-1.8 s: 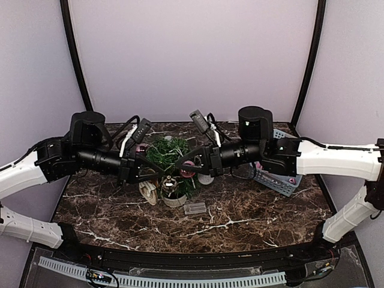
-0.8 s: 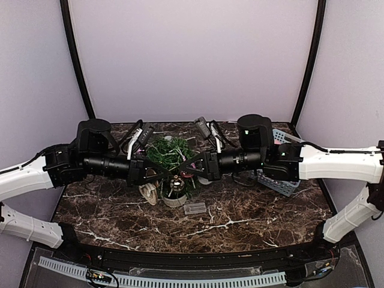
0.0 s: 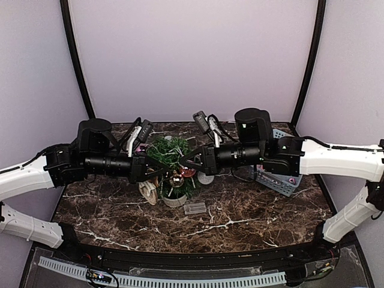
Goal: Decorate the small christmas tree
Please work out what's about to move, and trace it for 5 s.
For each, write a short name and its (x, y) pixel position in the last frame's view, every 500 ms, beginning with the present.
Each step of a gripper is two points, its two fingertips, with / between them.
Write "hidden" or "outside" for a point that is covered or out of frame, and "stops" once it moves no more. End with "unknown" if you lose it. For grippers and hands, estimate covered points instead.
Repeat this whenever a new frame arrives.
gold bauble: (176, 179) (176, 181) (176, 181) (176, 182) (175, 183) (176, 185) (176, 188) stops
robot's left gripper: (167, 169)/(168, 169) (167, 168)/(167, 168) (166, 167)/(166, 167) (165, 167)/(166, 167) (164, 168)/(165, 168) (165, 169)/(166, 169) (165, 169)/(166, 169) (164, 169)/(168, 170) (161, 170)/(166, 173) (148, 164)/(154, 171) (148, 115)/(163, 119)
robot's right gripper: (181, 162)/(181, 162) (179, 163)/(179, 163) (178, 163)/(178, 163) (177, 163)/(177, 163) (176, 161)/(177, 161) (176, 162)/(177, 162) (173, 162)/(177, 160) (175, 159)/(180, 156) (176, 155)/(182, 153) (177, 152)/(190, 145) (194, 120)/(214, 115)

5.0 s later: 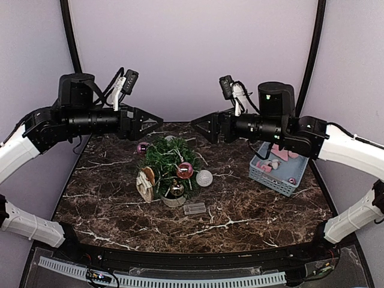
white cotton boll ornament: (273, 164) (273, 164) (273, 164) (273, 164) (273, 163) (274, 158) (281, 159) stops
robot's left gripper: (147, 116)/(161, 121) (129, 106)/(145, 105) (88, 120)/(103, 114) (85, 134)/(100, 131) (84, 135)/(99, 133) stops
robot's right gripper: (193, 123)/(213, 117) (226, 102)/(248, 105) (265, 124)/(283, 130) (270, 158)/(282, 163) (266, 161)/(276, 165) (272, 151)/(275, 154) (284, 144)/(294, 151) (287, 149)/(296, 155) (283, 155)/(290, 160) stops

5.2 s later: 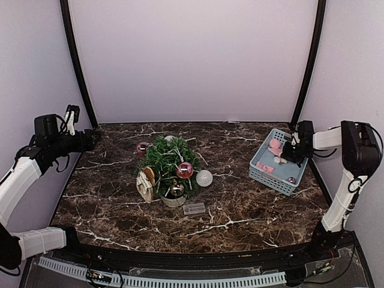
white cotton boll ornament: (281, 159) (286, 141) (251, 133) (212, 133) (193, 142) (189, 145) (185, 148) (183, 150) (182, 152) (181, 153) (186, 152)
robot's right gripper: (282, 155)/(286, 157) (286, 137)/(290, 139) (255, 123)/(261, 123) (215, 128)/(221, 125) (192, 140)/(200, 134) (188, 140)/(197, 135) (182, 147)/(193, 141) (178, 151)/(189, 144) (176, 153)/(188, 147) (176, 154)/(187, 148) (178, 155)/(187, 150)

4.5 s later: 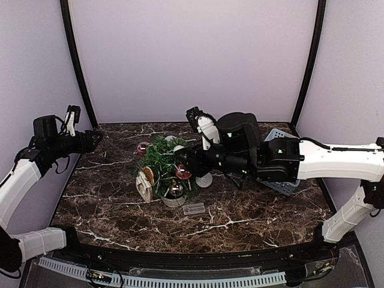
gold bauble: (176, 190) (176, 190) (176, 190) (176, 190) (176, 190) (176, 190) (176, 190) (174, 190) (162, 194) (151, 195) (145, 193)
white cotton boll ornament: (181, 153) (186, 151) (192, 150) hidden hidden hidden hidden hidden hidden hidden hidden
small potted christmas tree: (169, 170) (169, 169) (169, 169) (169, 169) (169, 169) (169, 169) (169, 169) (169, 169) (166, 171) (162, 172) (159, 173)
clear plastic battery box: (194, 208) (194, 208) (194, 208) (194, 208) (194, 208) (194, 208) (194, 208) (194, 209) (188, 211) (182, 213) (179, 214)
robot's left gripper: (88, 136)/(102, 135) (88, 136)/(102, 135) (88, 136)/(102, 135) (88, 136)/(102, 135) (91, 136)/(104, 136) (105, 183)/(113, 179) (108, 191)/(115, 185) (108, 187)/(116, 182) (108, 187)/(117, 182) (108, 185)/(116, 180) (107, 183)/(115, 178)
robot's right gripper: (176, 154)/(187, 148) (178, 155)/(187, 150) (180, 155)/(200, 145) (193, 150)/(213, 143) (225, 151)/(240, 152) (207, 176)/(213, 178) (192, 178)/(195, 180) (185, 184)/(188, 186) (181, 191)/(183, 192) (178, 196)/(180, 197) (175, 200)/(178, 202)

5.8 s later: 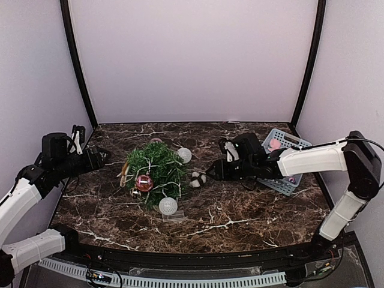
white cotton boll ornament: (197, 179) (197, 179) (197, 179) (197, 179) (197, 179) (197, 181) (197, 181) (197, 181) (197, 181) (196, 180) (201, 169)
robot's left gripper: (97, 159)/(110, 154) (90, 155)/(104, 150) stops
robot's right gripper: (207, 173)/(216, 174) (200, 175)/(205, 173) (196, 176)/(200, 174) (195, 174)/(199, 172) (196, 175)/(199, 174) (197, 177)/(199, 175) (196, 174)/(200, 172) (196, 175)/(199, 174) (197, 178)/(200, 177) (197, 179)/(200, 177) (201, 175)/(201, 175)

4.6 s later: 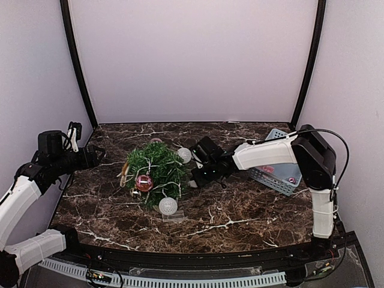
white cotton boll ornament: (196, 180) (203, 165) (194, 168) (184, 171) (175, 174) (170, 170) (169, 172) (168, 174) (168, 175) (169, 174) (171, 174)
robot's right gripper: (199, 177)/(199, 177) (208, 162)/(209, 162) (219, 162)/(220, 161) (189, 180)/(190, 180) (182, 172)/(182, 171) (176, 166)/(176, 165) (174, 171)/(174, 170) (173, 174)/(174, 174) (173, 175)/(180, 169) (175, 171)/(189, 161) (207, 145)/(230, 135)

